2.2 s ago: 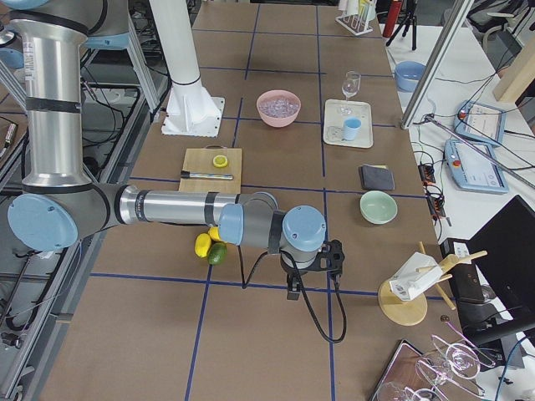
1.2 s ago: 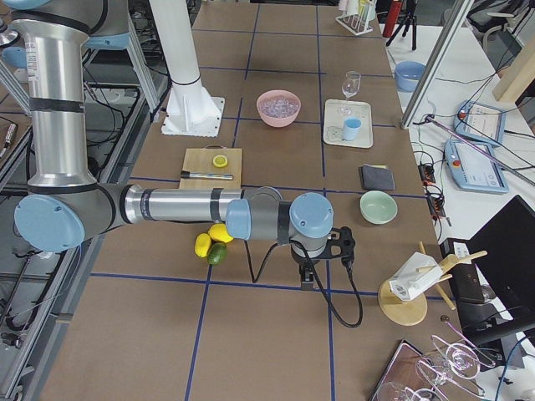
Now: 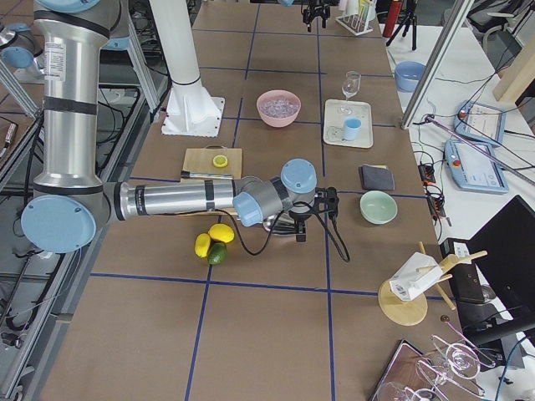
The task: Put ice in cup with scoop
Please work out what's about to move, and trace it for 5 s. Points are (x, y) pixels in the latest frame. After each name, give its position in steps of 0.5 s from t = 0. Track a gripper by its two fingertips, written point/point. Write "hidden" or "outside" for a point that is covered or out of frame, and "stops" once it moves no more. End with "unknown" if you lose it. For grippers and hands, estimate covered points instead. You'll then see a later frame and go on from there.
metal scoop: (277, 222) (277, 222) (277, 222) (277, 222) (277, 220) (277, 218) (291, 189) (305, 161) (311, 138) (317, 117) (313, 110)
robot's left gripper: (321, 33)/(308, 36) (315, 45)/(300, 47) (314, 46)/(299, 48) (314, 47)/(299, 49) (314, 47)/(299, 49) (314, 47)/(300, 49) (314, 46)/(300, 48) (315, 46)/(301, 48) (315, 46)/(301, 48) (315, 48)/(300, 50) (313, 53)/(298, 55)
robot's right gripper: (299, 207)/(299, 232) (278, 193)/(277, 216) (258, 205)/(257, 226) (253, 209)/(253, 228) (252, 215)/(252, 226) (252, 218)/(252, 223) (264, 195)/(264, 200) (281, 172)/(283, 177) (297, 146)/(300, 150) (300, 124)/(303, 127) (293, 120)/(297, 123)

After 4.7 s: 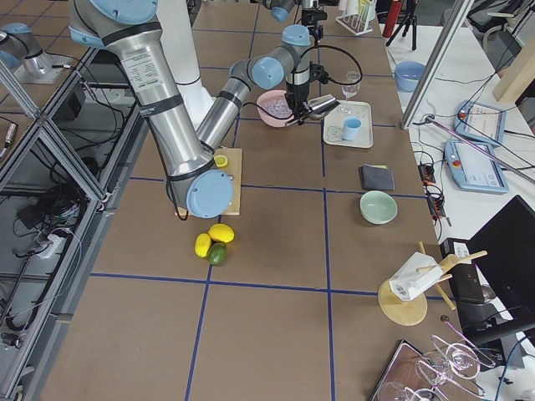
metal scoop: (318, 109) (309, 110) (300, 110) (290, 110) (282, 109) (280, 108) (278, 106) (277, 104) stops
robot's left gripper: (315, 49)/(300, 51) (311, 56)/(296, 57) (302, 71)/(285, 70) (290, 84)/(274, 82) (286, 94)/(268, 93) (285, 97)/(268, 96) stops
robot's right gripper: (297, 122)/(301, 125) (292, 120)/(296, 122) (286, 122)/(290, 124) (278, 123)/(283, 124) (272, 124)/(277, 125) (268, 122)/(273, 123) (269, 118)/(274, 119) (272, 105)/(277, 105) (269, 101)/(274, 102) (270, 104)/(275, 105) (267, 106)/(272, 107)

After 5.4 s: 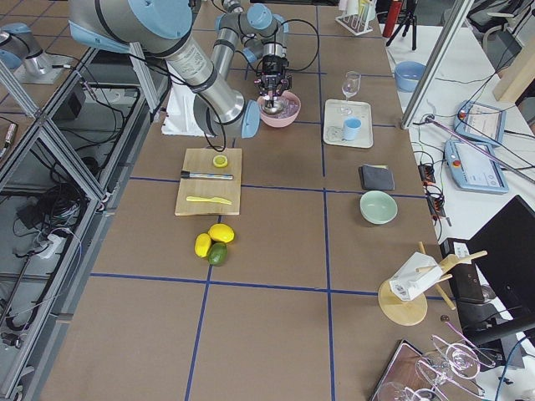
robot's right gripper: (267, 108)/(272, 108) (268, 110)/(273, 111) (270, 116)/(275, 116) (269, 122)/(274, 122) stops

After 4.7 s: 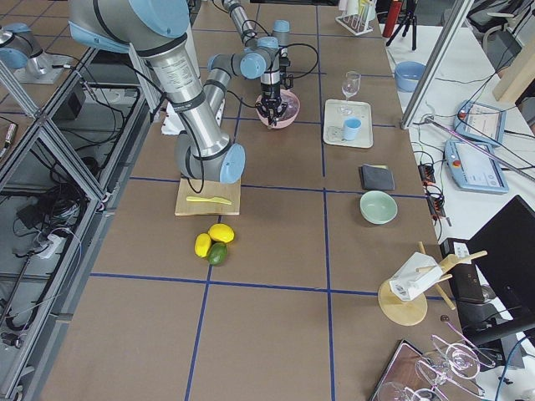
metal scoop: (277, 110) (277, 110) (277, 110) (278, 110) (280, 110) (281, 109) (285, 105) (293, 99) (308, 94) (318, 98) (327, 104)
robot's left gripper: (285, 98)/(268, 97) (286, 98)/(268, 97) (287, 97)/(269, 96) (288, 97)/(270, 97) (289, 97)/(272, 97) (290, 97)/(273, 97) (292, 96)/(275, 96) (302, 89)/(286, 90) (317, 68)/(301, 72) (328, 41)/(316, 48) (330, 23)/(320, 31)
robot's right gripper: (270, 126)/(275, 126) (269, 124)/(274, 124) (269, 126)/(273, 126) (268, 127)/(273, 127) (271, 126)/(275, 127) (272, 127)/(277, 128) (273, 124)/(278, 125) (280, 116)/(284, 117) (294, 111)/(298, 113) (299, 115)/(303, 118) (304, 118)/(307, 121)

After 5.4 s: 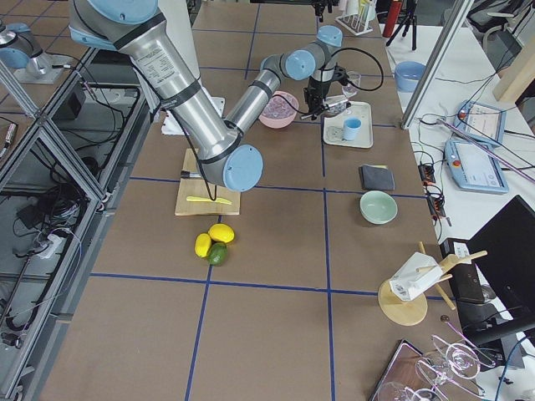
metal scoop: (333, 109) (333, 115) (333, 118) (333, 113) (334, 111) (334, 109) (334, 107) (334, 104) (333, 108) (330, 130) (313, 155)
robot's left gripper: (329, 13)/(321, 22) (332, 1)/(325, 10) (333, 0)/(326, 10) (333, 1)/(326, 10) (333, 1)/(326, 10) (332, 1)/(326, 10) (333, 1)/(326, 10) (333, 1)/(326, 10) (332, 1)/(326, 10) (329, 2)/(322, 11) (324, 2)/(318, 11)
robot's right gripper: (310, 117)/(313, 120) (312, 124)/(315, 127) (311, 117)/(314, 120) (312, 110)/(314, 113) (310, 109)/(312, 111) (311, 105)/(312, 108) (311, 102)/(313, 105) (311, 99)/(313, 102) (309, 104)/(311, 107) (304, 128)/(304, 131) (282, 164)/(282, 168)

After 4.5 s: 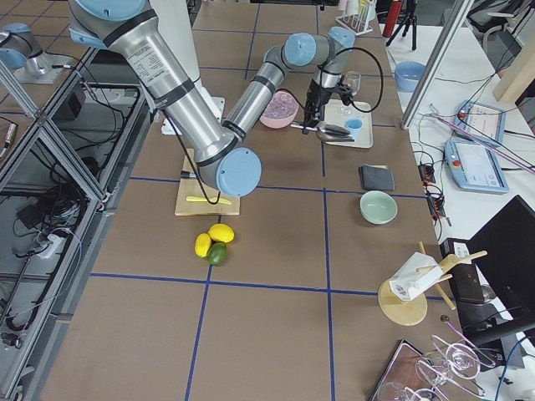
metal scoop: (330, 132) (311, 157) (292, 181) (281, 196) (278, 200) (278, 200) (279, 201) (279, 201) (279, 201) (279, 201) hidden
robot's left gripper: (328, 2)/(322, 11) (323, 2)/(317, 11) (322, 2)/(316, 11) (322, 2)/(316, 12) (322, 3)/(316, 12) (322, 3)/(317, 12) (323, 3)/(317, 12) (322, 2)/(317, 12) outside/(315, 3) outside outside
robot's right gripper: (303, 131)/(303, 134) (280, 168)/(280, 172) (267, 190)/(266, 194) (252, 194)/(251, 198) (253, 195)/(252, 199) (255, 195)/(254, 199) (258, 189)/(255, 200) (269, 176)/(265, 194) (285, 189)/(287, 210) (290, 224)/(298, 250) (293, 236)/(299, 264)

